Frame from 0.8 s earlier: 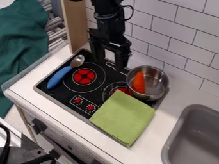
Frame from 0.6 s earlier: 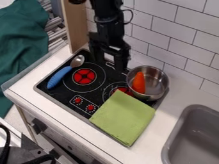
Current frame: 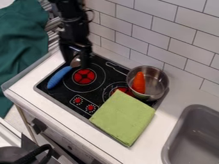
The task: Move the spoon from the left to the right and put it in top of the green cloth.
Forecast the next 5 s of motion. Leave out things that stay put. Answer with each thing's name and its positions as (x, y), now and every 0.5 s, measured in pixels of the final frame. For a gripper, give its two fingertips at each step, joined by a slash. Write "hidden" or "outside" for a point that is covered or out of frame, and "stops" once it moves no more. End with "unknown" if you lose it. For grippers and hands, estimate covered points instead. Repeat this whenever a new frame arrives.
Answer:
spoon with blue handle: (65, 72) (65, 72) (65, 72) (65, 72) (73, 68) (91, 75) (103, 92) (119, 106) (123, 114) (121, 117) (120, 119)
black robot gripper: (68, 62)/(85, 68) (53, 67)/(68, 76) (52, 72)/(65, 79) (51, 77)/(62, 81) (61, 74)/(71, 78) (78, 86)/(88, 90) (88, 104)/(99, 110) (104, 118)/(116, 123) (108, 124)/(122, 130) (104, 116)/(122, 124) (100, 107)/(122, 117)

